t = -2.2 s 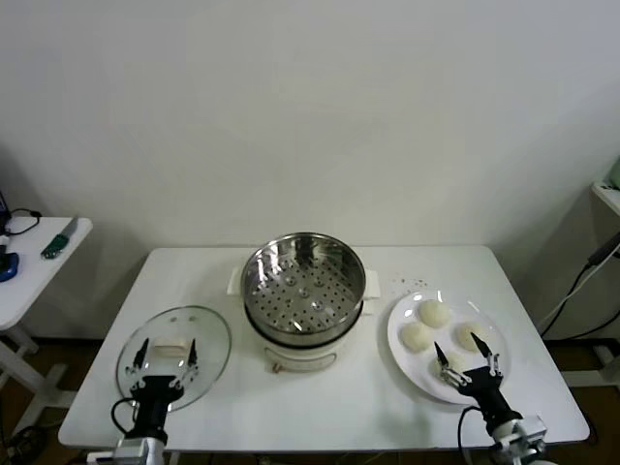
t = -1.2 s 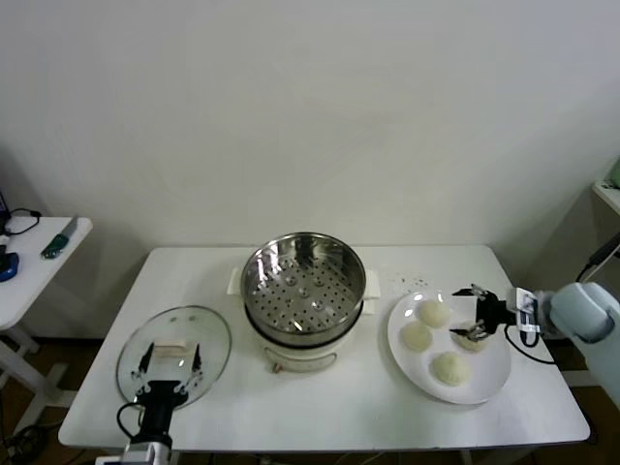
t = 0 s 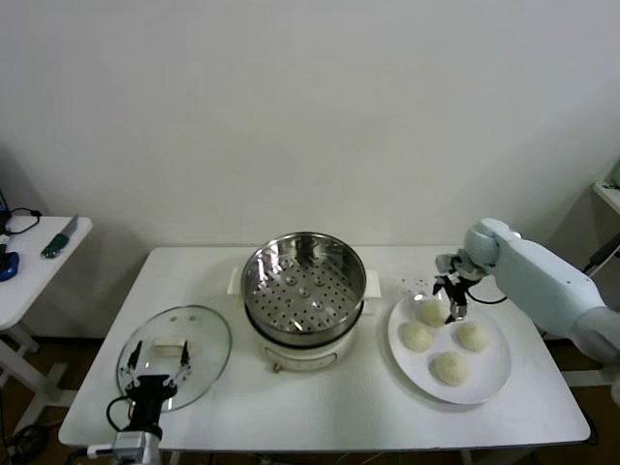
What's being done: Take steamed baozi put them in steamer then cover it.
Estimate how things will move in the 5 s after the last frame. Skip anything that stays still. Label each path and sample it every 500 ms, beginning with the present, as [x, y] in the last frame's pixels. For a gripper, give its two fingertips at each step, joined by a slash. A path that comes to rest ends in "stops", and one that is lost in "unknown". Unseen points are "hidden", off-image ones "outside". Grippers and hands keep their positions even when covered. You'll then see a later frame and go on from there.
white baozi: [434, 313] [432, 313] [428, 310] [417, 272] [370, 240] [323, 234] [308, 260] [307, 269] stops
robot's left gripper: [140, 340]/[184, 340] [140, 341]/[184, 340] [139, 342]/[184, 341] [138, 344]/[183, 343] [141, 346]/[185, 345] [141, 347]/[186, 348] [137, 350]/[182, 351] [134, 356]/[179, 356] stops
robot's right gripper: [436, 296]/[447, 326] [434, 303]/[445, 330] [429, 301]/[440, 325] [415, 260]/[430, 282] [355, 210]/[381, 226] [305, 236]/[336, 241] [296, 261]/[325, 263] [291, 266]/[324, 268] [308, 242]/[342, 250] [372, 242]/[393, 272] [419, 294]/[431, 327]

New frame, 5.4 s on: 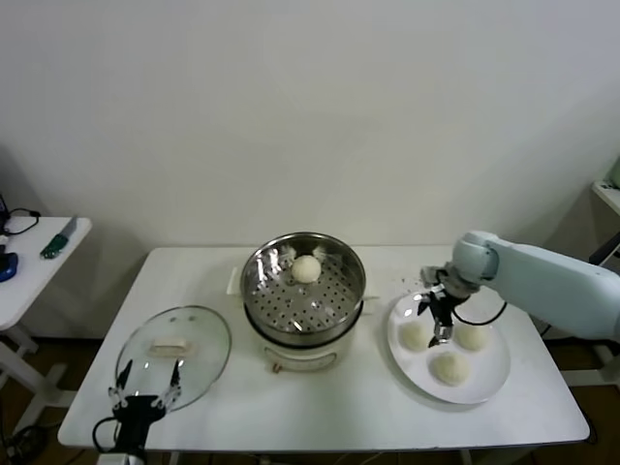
white baozi: [417, 336] [416, 336] [414, 334] [392, 288] [364, 232] [328, 256] [292, 280] [278, 291] stops
robot's left gripper: [130, 359]/[176, 358] [130, 362]/[175, 362] [131, 363]/[176, 362] [133, 362]/[179, 362] [144, 360]/[189, 361] [144, 357]/[189, 359] [142, 354]/[188, 356] [141, 356]/[186, 358] [141, 355]/[186, 357] [137, 358]/[183, 360] [137, 365]/[183, 366]
robot's right gripper: [422, 317]/[431, 349] [418, 322]/[427, 354] [417, 322]/[425, 350] [413, 283]/[418, 310] [361, 221]/[364, 248] [298, 240]/[301, 267] [280, 273]/[284, 300] [281, 276]/[286, 306] [320, 247]/[329, 278] [402, 276]/[417, 309] [445, 327]/[463, 362]

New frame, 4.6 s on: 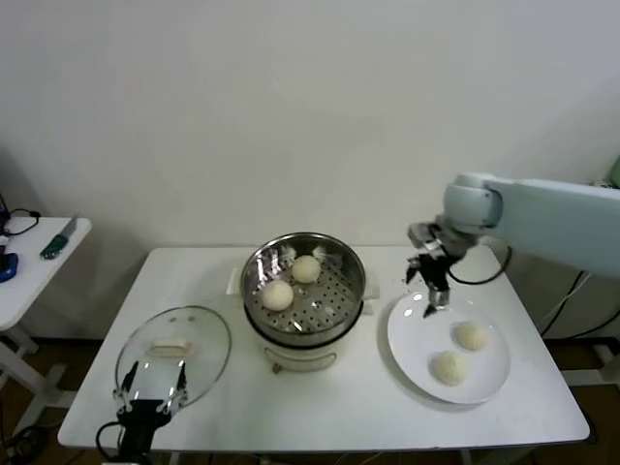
white baozi: [450, 368] [450, 368] [450, 368] [449, 368] [448, 360] [414, 294] [347, 259] [328, 286] [310, 313] stops
robot's left gripper: [136, 360]/[182, 361] [137, 366]/[183, 366] [136, 371]/[182, 372] [138, 373]/[183, 374] [139, 373]/[185, 374] [142, 373]/[187, 374] [142, 372]/[187, 373] [135, 375]/[181, 376] stops
robot's right gripper: [416, 289]/[432, 323] [449, 333]/[466, 368] [451, 353]/[468, 388] [446, 354]/[462, 388] [445, 347]/[460, 376] [400, 282]/[425, 304] [331, 255]/[363, 266] [300, 296]/[333, 297] [294, 313]/[331, 311] [299, 284]/[337, 288] [366, 245]/[390, 273]

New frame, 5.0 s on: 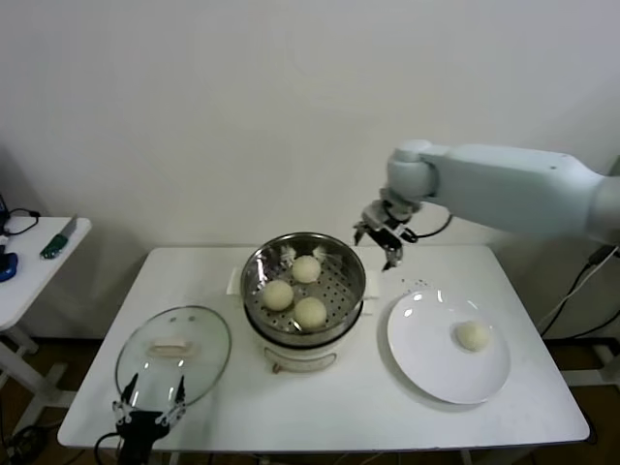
white baozi: [472, 335] [472, 335] [472, 335] [470, 335] [468, 333] [432, 280] [383, 242] [341, 259] [333, 273] [333, 283] [333, 287]
robot's left gripper: [136, 373]/[181, 374] [134, 371]/[180, 373] [135, 374]/[180, 376] [136, 376]/[181, 378] [135, 378]/[181, 379] [143, 371]/[188, 374] [151, 369]/[196, 372] [150, 368]/[195, 372] [148, 365]/[193, 369] [148, 362]/[193, 367] [142, 357]/[187, 361]
robot's right gripper: [366, 245]/[390, 273] [445, 282]/[459, 314] [467, 313]/[479, 345] [471, 320]/[482, 352] [471, 322]/[479, 348] [447, 279]/[452, 304] [383, 229]/[386, 254] [341, 249]/[344, 274] [337, 275]/[341, 300] [337, 268]/[342, 298] [334, 247]/[339, 278]

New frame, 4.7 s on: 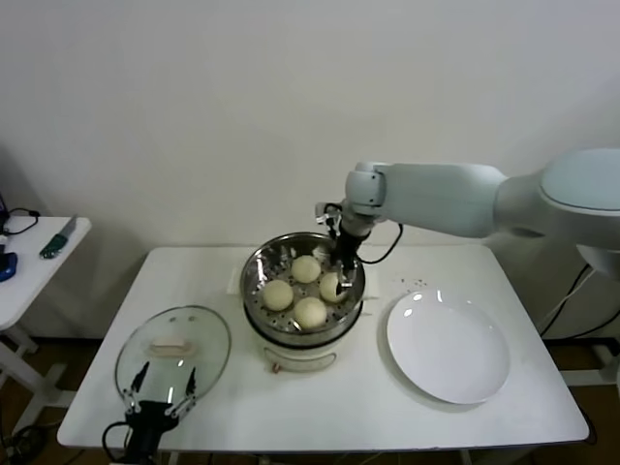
glass lid with white handle: [173, 358] [173, 358] [173, 358] [173, 358] [173, 358] [173, 358] [173, 358] [173, 358] [171, 354] [158, 347] [131, 323]
robot's left gripper: [147, 361]/[193, 366] [141, 356]/[187, 360] [136, 351]/[184, 357] [130, 344]/[174, 358] [138, 329]/[162, 354] [158, 326]/[168, 351] [162, 319]/[168, 344] [162, 311]/[168, 334] [166, 318]/[169, 327] [157, 314]/[158, 316] [121, 291]/[122, 293]
robot's right gripper: [336, 263]/[341, 294] [333, 235]/[334, 268] [349, 211]/[334, 243] [396, 219]/[369, 242] [433, 263]/[401, 277] [457, 300]/[422, 310] [462, 315]/[426, 323] [460, 323]/[424, 332] [457, 326]/[422, 335] [458, 323]/[423, 333] [458, 313]/[424, 324]

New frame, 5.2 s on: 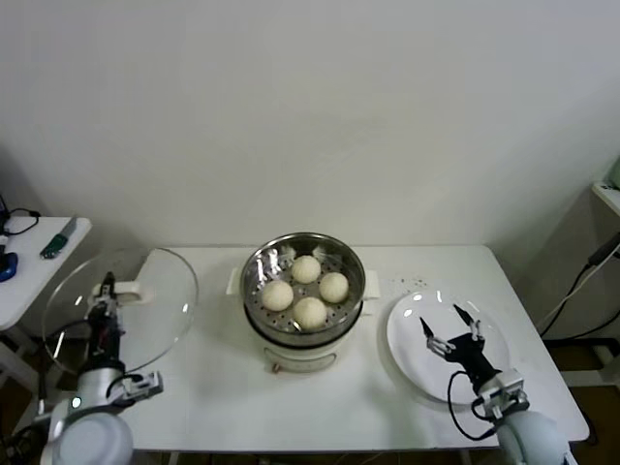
glass lid with white handle: [120, 313] [160, 281] [223, 274] [275, 271] [302, 276] [304, 281] stops
robot's left gripper: [109, 274]/[111, 276] [146, 240]/[147, 243] [217, 234]/[218, 236] [271, 229]/[272, 232] [295, 236]/[296, 239] [299, 241]/[299, 243] [297, 243]/[297, 246] [297, 246]/[297, 248] [299, 246]/[299, 249] [293, 239]/[295, 251] [279, 241]/[288, 270]
robot's right gripper: [454, 307]/[420, 319] [439, 299]/[406, 312] [442, 302]/[409, 314] [458, 309]/[424, 319] [467, 311]/[433, 321] stops

